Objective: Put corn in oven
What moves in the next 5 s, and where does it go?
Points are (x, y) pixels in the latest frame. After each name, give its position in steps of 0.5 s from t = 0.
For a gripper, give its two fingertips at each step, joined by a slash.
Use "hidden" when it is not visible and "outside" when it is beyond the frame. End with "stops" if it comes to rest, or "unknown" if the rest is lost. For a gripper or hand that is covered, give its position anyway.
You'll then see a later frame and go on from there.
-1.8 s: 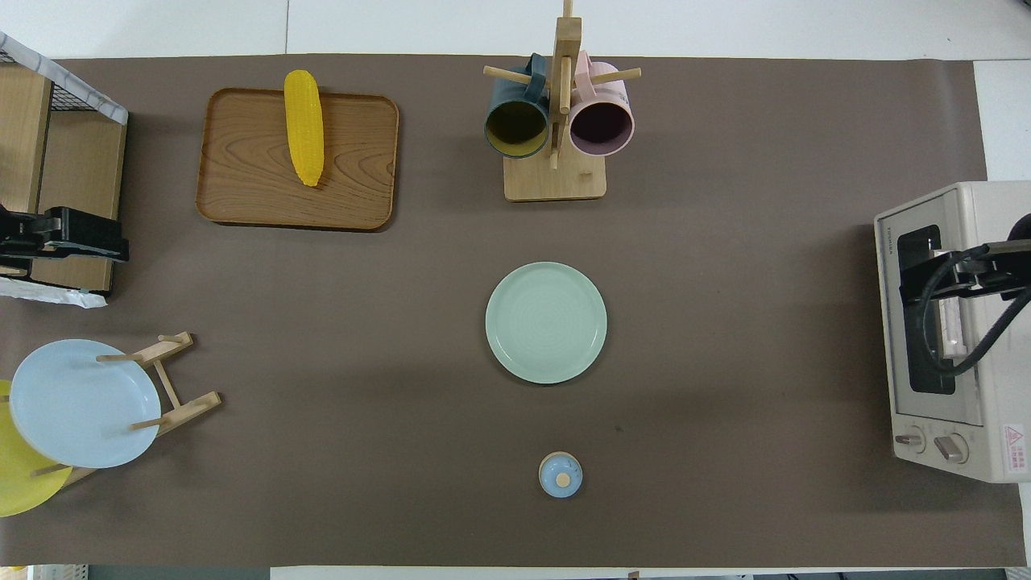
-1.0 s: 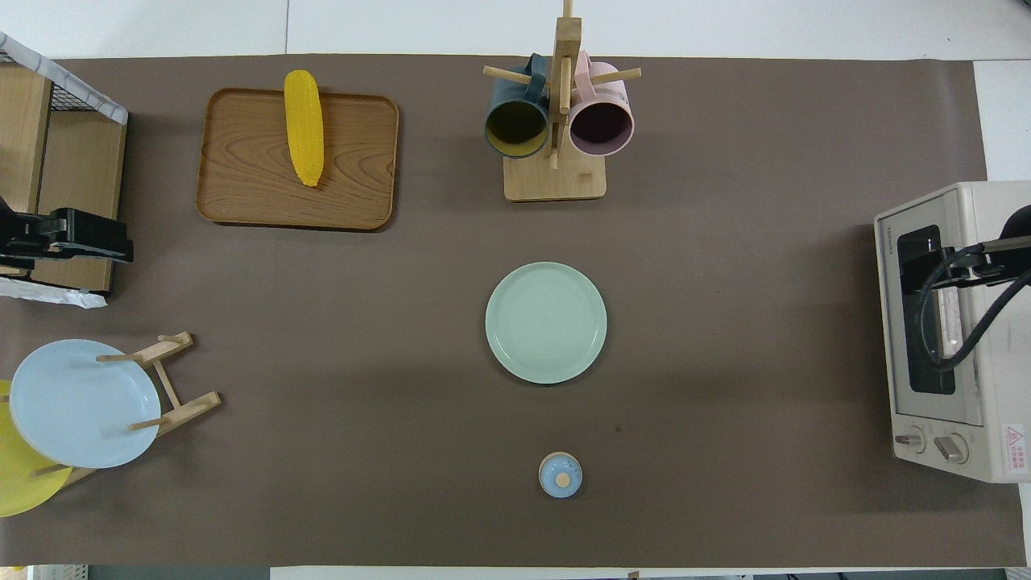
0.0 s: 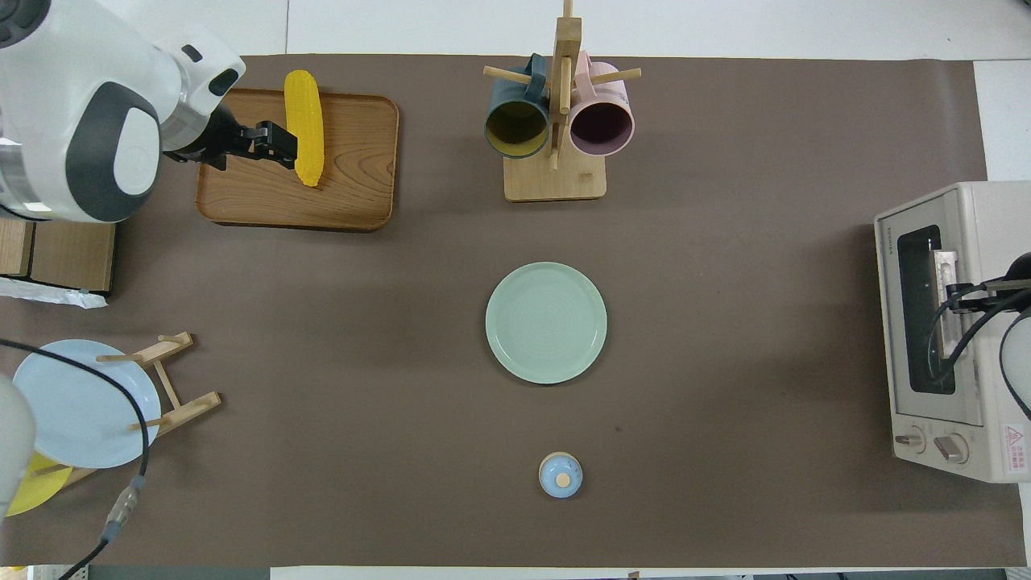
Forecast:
yellow corn cob: (304, 127) (304, 127) (304, 127) (304, 127) (304, 124) (361, 186) (490, 314) (514, 320) (535, 323) stops
toaster oven door: (930, 306) (928, 306) (903, 310) (864, 311) (844, 314) (837, 316) stops
robot's left gripper: (292, 155)/(229, 157) (318, 119)/(263, 123) (325, 106)/(273, 110) (320, 110)/(284, 112) (320, 108)/(290, 109) (374, 158)/(339, 163) (504, 284)/(469, 288) (551, 308)/(518, 310) (551, 301)/(516, 303) (509, 266)/(448, 273) (330, 205)/(258, 218)
robot's right gripper: (961, 304)/(960, 304) (960, 306)/(959, 306) (904, 307)/(903, 307) (831, 307)/(831, 307) (793, 306)/(793, 306) (778, 309)/(778, 309) (771, 314)/(771, 314) (719, 304)/(718, 304) (698, 299)/(672, 299) (686, 302)/(635, 304) (587, 324)/(540, 326)

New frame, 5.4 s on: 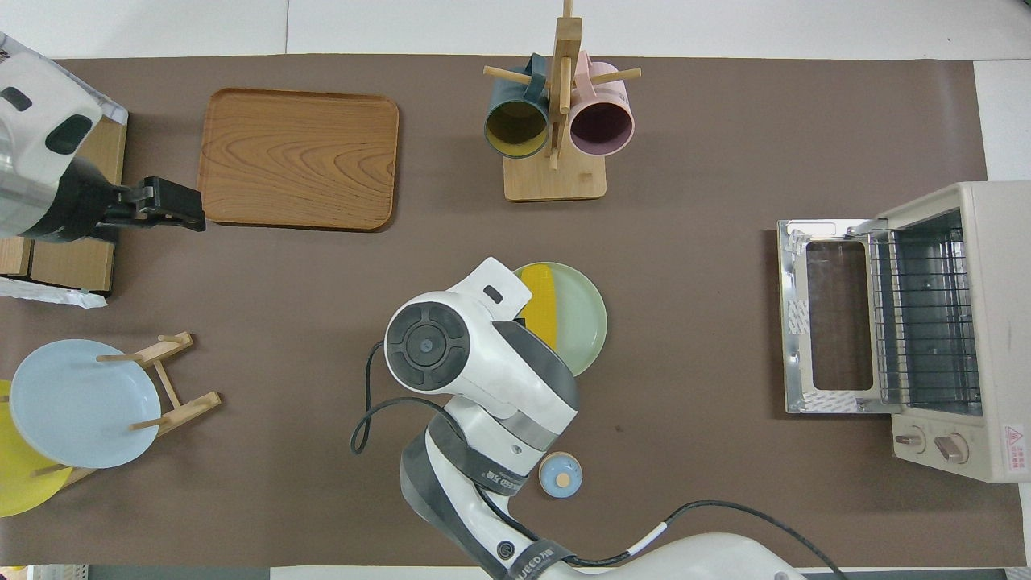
yellow corn cob: (538, 324) (547, 326) (555, 328) (594, 313) (727, 283) hidden hidden hidden hidden hidden hidden
light green plate: (546, 322) (552, 324) (558, 326) (589, 311) (721, 286) hidden hidden hidden hidden hidden hidden
robot's left gripper: (194, 220)/(113, 232) (160, 280)/(74, 290) (170, 255)/(86, 264) (161, 266)/(74, 274) stops
robot's right gripper: (501, 327)/(456, 329) (497, 328)/(475, 329) (502, 336)/(489, 337) (530, 319)/(528, 320) (657, 277)/(655, 278) (763, 300)/(761, 301) (806, 320)/(805, 320) (854, 322)/(852, 323) (868, 319)/(866, 319) (871, 320)/(859, 323) (859, 313)/(846, 316)

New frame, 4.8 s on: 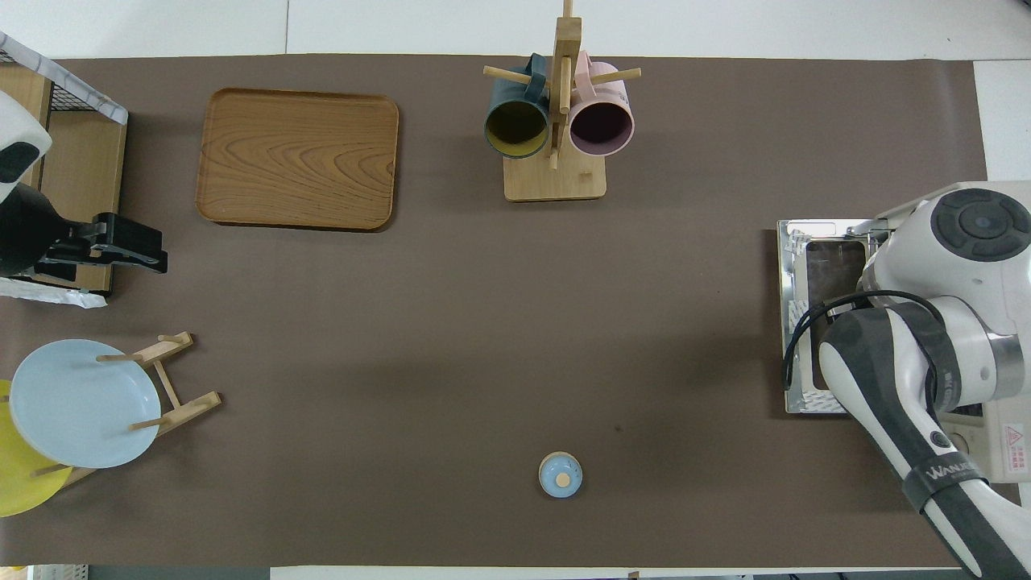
toaster oven door: (833, 316) (833, 316) (833, 316) (833, 316) (833, 316) (842, 315) (885, 310) (930, 306) stops
robot's right gripper: (867, 315)/(854, 317) (825, 315)/(817, 317) (765, 345)/(764, 345) (761, 367)/(761, 367) (776, 371)/(776, 371) (785, 369)/(784, 370) (881, 348)/(881, 348) (957, 345)/(956, 346) (975, 323)/(970, 325) (985, 288)/(921, 305) (987, 288)/(902, 300)

